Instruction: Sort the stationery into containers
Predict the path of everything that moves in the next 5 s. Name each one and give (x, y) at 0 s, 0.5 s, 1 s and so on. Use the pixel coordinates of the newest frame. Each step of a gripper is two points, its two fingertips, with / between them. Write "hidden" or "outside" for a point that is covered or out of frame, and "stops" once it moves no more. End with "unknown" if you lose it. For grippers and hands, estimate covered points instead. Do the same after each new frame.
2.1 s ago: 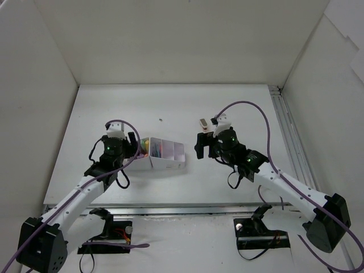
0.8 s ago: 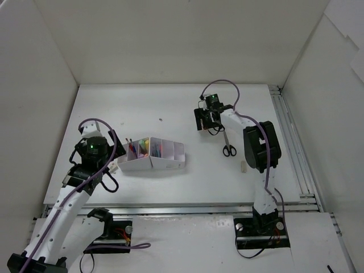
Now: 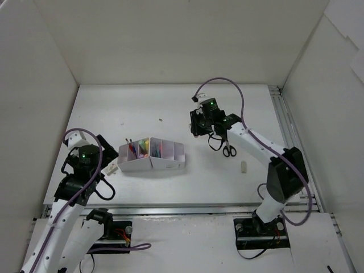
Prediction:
small pink and white stapler: (193, 130) (182, 140) (177, 143) (177, 150) (178, 154) stops
robot's left gripper: (94, 160)/(112, 147) (94, 169)/(110, 154) (92, 174)/(108, 158) (92, 180)/(106, 162) (90, 182)/(103, 163) (89, 183)/(102, 164) (90, 183)/(101, 164) (102, 181)/(109, 162) (110, 179)/(112, 165) (109, 168)/(109, 167) (88, 160)/(92, 144)
robot's right gripper: (193, 131)/(196, 130) (182, 143)/(186, 142) (176, 147)/(180, 146) (176, 150)/(180, 150) (177, 150)/(181, 149) (174, 150)/(184, 149) (180, 143)/(199, 142) (195, 144)/(215, 144) (200, 145)/(220, 146) (210, 145)/(231, 146) (217, 146)/(238, 149)

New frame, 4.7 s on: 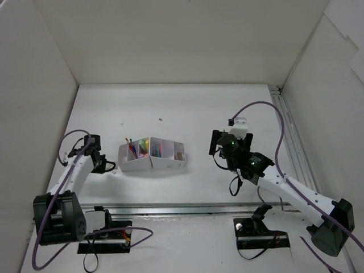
small white staple box: (111, 166) (111, 166) (111, 166) (111, 166) (111, 166) hidden hidden hidden hidden (179, 154) (179, 154)
robot's left gripper: (104, 168)/(104, 168) (90, 166)/(96, 146) (105, 172)/(112, 154) (110, 173)/(115, 159) (112, 171)/(113, 168) (108, 142)/(111, 139) (168, 134)/(172, 134) (177, 144)/(181, 144) (178, 151)/(186, 150) (171, 149)/(191, 148) (134, 147)/(156, 144)
robot's right gripper: (215, 144)/(235, 146) (220, 147)/(241, 149) (227, 147)/(248, 151) (231, 148)/(251, 152) (231, 148)/(252, 152) (232, 146)/(253, 150) (237, 149)/(258, 154) (238, 154)/(259, 160) (239, 155)/(260, 161) (230, 156)/(250, 157) (228, 153)/(242, 154)

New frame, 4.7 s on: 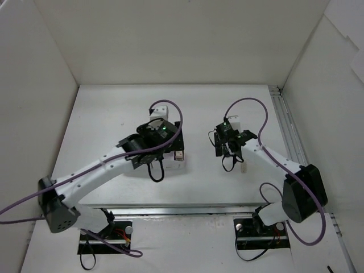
black-handled scissors: hidden hidden (226, 143) (226, 143) (226, 143) (222, 137) (206, 132) (188, 141) (183, 149) (181, 151) (174, 153)
robot's left gripper: (158, 143)/(180, 141) (125, 150)/(147, 145) (121, 149)/(142, 142) (121, 145)/(142, 137) (119, 143)/(139, 135) (116, 143)/(136, 135) (111, 153)/(131, 144) (107, 163)/(126, 154) (108, 166)/(127, 157) stops
robot's right gripper: (224, 153)/(242, 152) (230, 153)/(241, 154) (232, 151)/(237, 151) (232, 149)/(236, 149) (233, 150)/(237, 151) (234, 150)/(234, 150) (216, 126)/(216, 126) (203, 145)/(203, 145) (192, 143)/(192, 143) (190, 146)/(190, 146) (181, 143)/(181, 143)

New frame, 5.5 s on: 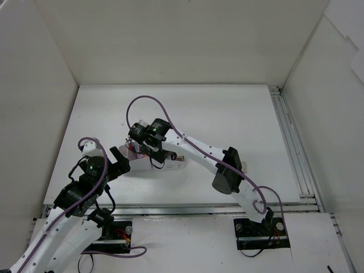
beige eraser: (243, 167) (243, 167) (243, 167) (238, 166) (214, 165) (191, 164) (181, 158) (179, 156) hidden hidden hidden
robot's left gripper: (108, 168)/(127, 159) (109, 168)/(128, 159) (111, 163)/(130, 156) (108, 159)/(127, 152) (126, 152)/(145, 151) (158, 153)/(173, 160) (169, 158)/(182, 164) (168, 154)/(180, 160) (176, 155)/(182, 158) (179, 153)/(180, 153) (138, 143)/(138, 143)
robot's right gripper: (166, 155)/(177, 139) (186, 139)/(206, 129) (238, 159)/(258, 163) (241, 165)/(246, 167) (222, 159)/(224, 158) (191, 167)/(191, 165) (181, 162)/(182, 160) (180, 162)/(181, 160) (180, 162)/(180, 160) (177, 158)/(181, 149) (180, 154)/(195, 137)

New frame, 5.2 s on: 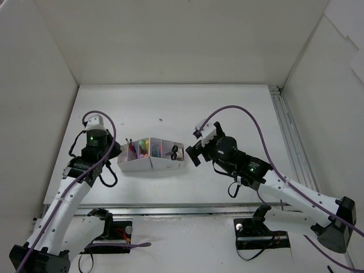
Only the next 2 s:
robot's left gripper: (118, 145)/(119, 145) (115, 150)/(116, 149) (108, 152)/(127, 144) (91, 154)/(109, 141) (87, 159)/(104, 145)
robot's right gripper: (188, 149)/(205, 134) (199, 147)/(218, 134) (211, 142)/(231, 134) (235, 143)/(257, 147) (240, 144)/(262, 149)

